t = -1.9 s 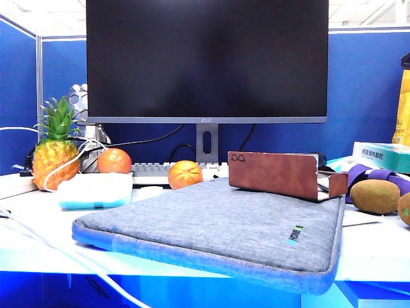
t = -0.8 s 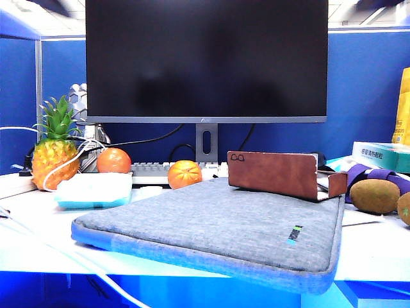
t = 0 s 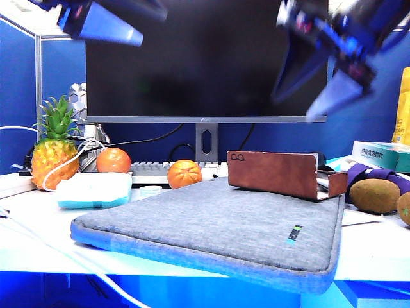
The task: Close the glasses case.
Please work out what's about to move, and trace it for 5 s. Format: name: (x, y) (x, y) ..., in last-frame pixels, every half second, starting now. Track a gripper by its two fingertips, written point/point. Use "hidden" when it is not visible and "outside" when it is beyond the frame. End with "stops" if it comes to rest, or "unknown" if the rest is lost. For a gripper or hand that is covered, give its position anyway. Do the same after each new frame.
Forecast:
brown leather glasses case: (285, 176) (289, 176) (291, 175) (296, 172) (293, 165) (275, 161) (238, 173) (224, 187) (221, 191) stops
robot's left gripper: (135, 44)/(157, 22) (150, 35)/(171, 12) (152, 48)/(174, 26) (153, 50)/(174, 29) (152, 55)/(174, 33) (151, 60)/(173, 38) (150, 68)/(172, 46) (148, 74)/(170, 51) (115, 134)/(140, 119) (143, 176)/(169, 167) (185, 162)/(211, 158)
robot's right gripper: (273, 98)/(310, 116) (258, 145)/(293, 168) (285, 161)/(289, 161) (290, 159)/(291, 159) (301, 147)/(302, 147) (276, 143)/(277, 143) (246, 129)/(247, 130) (223, 127)/(254, 154) (220, 102)/(243, 124) (223, 55)/(224, 56) (223, 57)/(224, 57)

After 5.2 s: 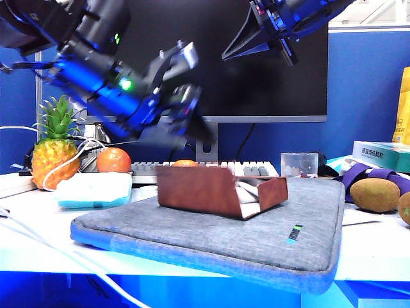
brown leather glasses case: (221, 192) (221, 191) (221, 191) (221, 191) (221, 191) (225, 191) (231, 192) stops
robot's left gripper: (190, 148)/(217, 146) (144, 130)/(167, 127) (149, 145)/(173, 144) (149, 155)/(172, 150) (155, 178)/(179, 175) (188, 183)/(213, 183) (171, 39)/(199, 35) outside outside outside outside/(7, 36)
robot's right gripper: (223, 57)/(224, 58) (225, 59)/(225, 60) (267, 112)/(268, 113) (281, 121)/(282, 122) (279, 120)/(280, 121) (277, 119)/(278, 119) (287, 22)/(287, 22) outside outside outside outside

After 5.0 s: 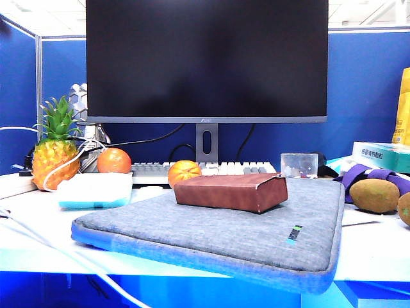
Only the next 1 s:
robot's left gripper: outside/(6, 34) outside/(3, 89) outside
robot's right gripper: outside (408, 106)/(409, 107) (408, 107)/(409, 108)

